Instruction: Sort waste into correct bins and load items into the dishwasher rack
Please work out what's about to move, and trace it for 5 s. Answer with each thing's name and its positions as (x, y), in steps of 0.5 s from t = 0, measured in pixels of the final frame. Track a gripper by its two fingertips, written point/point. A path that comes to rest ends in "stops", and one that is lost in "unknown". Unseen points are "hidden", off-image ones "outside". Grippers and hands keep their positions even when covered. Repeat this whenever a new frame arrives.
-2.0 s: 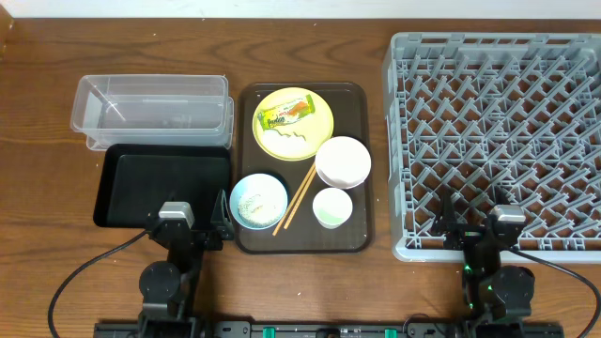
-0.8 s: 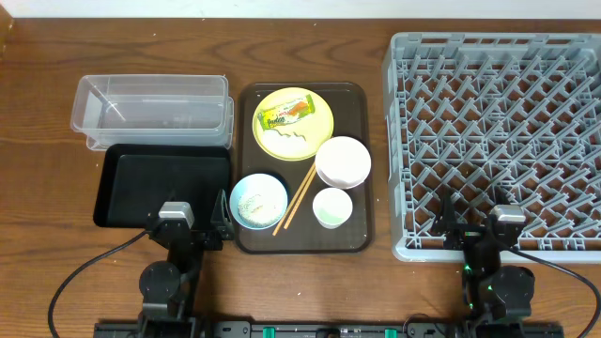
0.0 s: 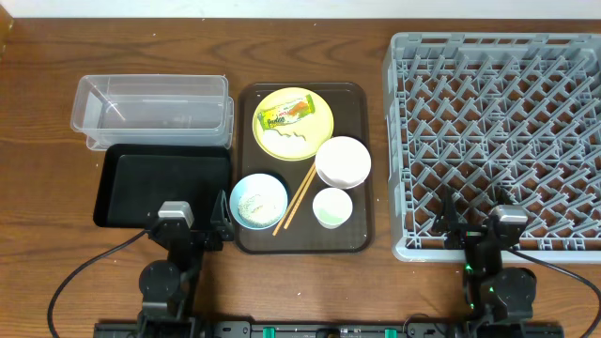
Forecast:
robot's left gripper: (177, 192)/(223, 193) (181, 195)/(225, 190) (187, 202)/(231, 195) (191, 174)/(234, 168) (216, 119)/(256, 117) (266, 138)/(301, 129) (275, 145)/(307, 135) (285, 143)/(297, 139) (289, 146)/(290, 145) (275, 119)/(276, 119) (192, 103)/(199, 98)
robot's right gripper: (447, 187)/(498, 190) (451, 166)/(505, 170) (434, 145)/(485, 146) (428, 146)/(477, 147) stops

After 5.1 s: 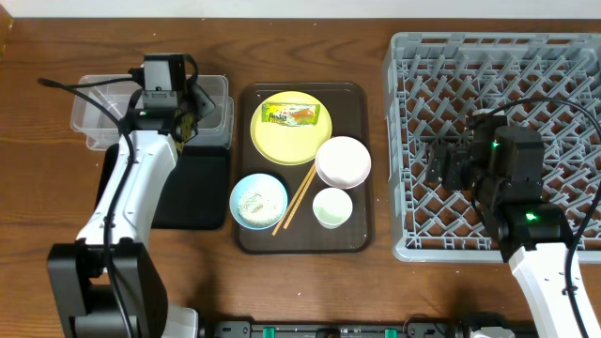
green snack wrapper: (290, 115) (290, 115) (290, 115) (294, 116) (295, 123) (295, 125) (299, 127) (299, 126) (274, 109) (222, 98) (193, 111)
robot's left gripper: (185, 105)/(199, 95) (231, 98)/(254, 93) (261, 98)/(283, 93) (265, 112)/(287, 107) (265, 114)/(287, 109) (271, 121)/(294, 117) (285, 124)/(293, 123) (288, 126)/(289, 125) (268, 104)/(269, 104) (188, 85)/(189, 85) (164, 103)/(178, 93)

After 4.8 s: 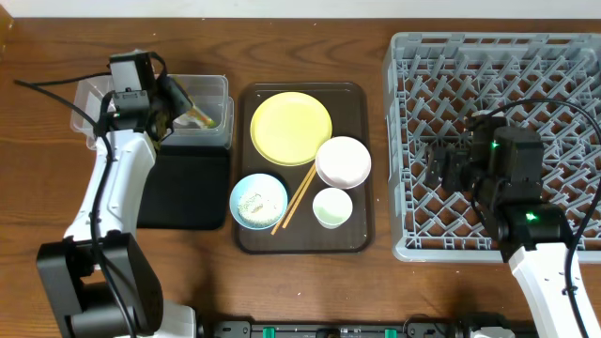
light blue bowl: (258, 201) (258, 201) (258, 201) (258, 201) (257, 193) (258, 186) (227, 176) (208, 169) (197, 166) (190, 159) (188, 157)
white rice: (258, 205) (258, 205) (258, 205) (258, 205) (257, 198) (258, 190) (227, 181) (203, 176) (188, 188) stops
robot's left gripper: (167, 99)/(176, 94) (185, 124)/(203, 115) (255, 165)/(279, 164) (277, 189)/(294, 191) (286, 193)/(289, 194) (286, 187)/(287, 187) (251, 167)/(252, 167) (215, 153)/(216, 153) (193, 153)/(193, 153) (176, 144)/(176, 144) (176, 143)/(175, 143)

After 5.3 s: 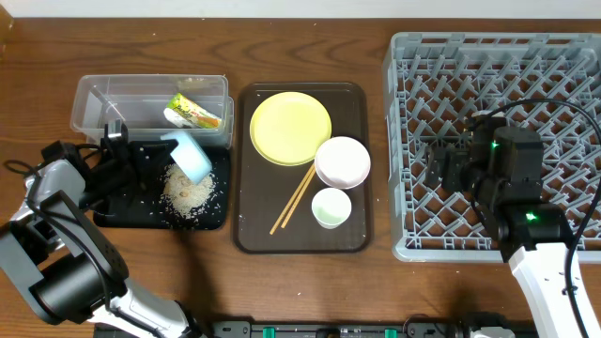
light blue bowl: (187, 157) (187, 158) (185, 154) (201, 160) (227, 171) (252, 181) (260, 185) stops
white cup: (332, 207) (332, 207) (332, 207) (332, 207) (332, 207) (332, 207) (332, 207) (332, 207) (328, 208) (325, 195) (307, 137)
robot's left gripper: (175, 143)/(175, 143) (175, 143)/(175, 143) (174, 142)/(174, 141) (177, 145)/(177, 145) (230, 160)/(231, 159) (283, 182)/(284, 183) (274, 189)/(288, 191) (281, 175)/(302, 179) (309, 201)/(322, 205) (313, 204)/(314, 204) (289, 130)/(290, 129)
robot's right gripper: (427, 149)/(476, 149) (427, 149)/(476, 149) (427, 149)/(476, 149) (427, 149)/(476, 149) (427, 149)/(476, 149) (427, 149)/(476, 149) (427, 150)/(476, 150) (427, 150)/(476, 150) (427, 150)/(476, 150) (427, 150)/(476, 150) (405, 142)/(446, 135)

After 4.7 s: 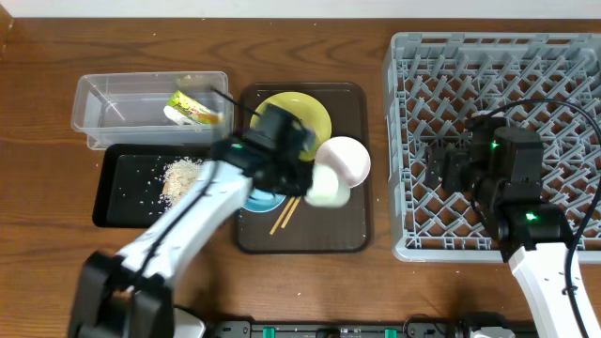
white cup: (326, 187) (305, 122) (323, 130) (328, 133) (334, 137) (337, 138) (336, 137) (364, 109) (424, 82) (464, 57) (489, 41)
robot's left gripper: (311, 183)/(312, 183) (291, 122)/(291, 121) (314, 137)/(315, 137) (317, 139)/(317, 139) (325, 145)/(326, 145) (325, 145)/(325, 144) (313, 147)/(322, 141) (273, 153)/(290, 148) (255, 154)/(274, 150) stops
robot's right gripper: (426, 149)/(475, 149) (378, 151)/(410, 135) (343, 165)/(353, 138) (339, 164)/(342, 128) (336, 159)/(339, 125) (336, 154)/(337, 129) (336, 152)/(340, 132) (360, 117)/(374, 107) (411, 94)/(435, 91) (478, 60)/(507, 62) (485, 36)/(513, 39)

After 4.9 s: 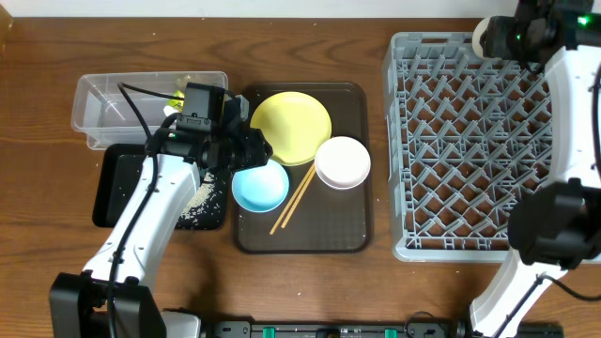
white cup: (492, 38) (477, 56) (462, 64) (463, 63) (464, 63) (464, 63) (464, 63) (464, 63) (464, 63) hidden hidden
pale pink bowl: (343, 162) (343, 162) (343, 162) (343, 162) (343, 162) (342, 163) (342, 162) (343, 160) (378, 89) hidden hidden
robot's left gripper: (252, 154)/(272, 150) (252, 155)/(272, 151) (252, 156)/(272, 152) (252, 156)/(272, 152) (232, 169)/(256, 164) (219, 168)/(244, 162) stops
robot's right gripper: (487, 38)/(514, 40) (472, 56)/(496, 58) (455, 46)/(499, 51) (448, 55)/(489, 61) (401, 80)/(433, 79) (342, 134)/(370, 117) (353, 160)/(365, 153) (364, 149)/(364, 149) (392, 79)/(392, 79) (502, 28)/(502, 28) (483, 54)/(483, 54)

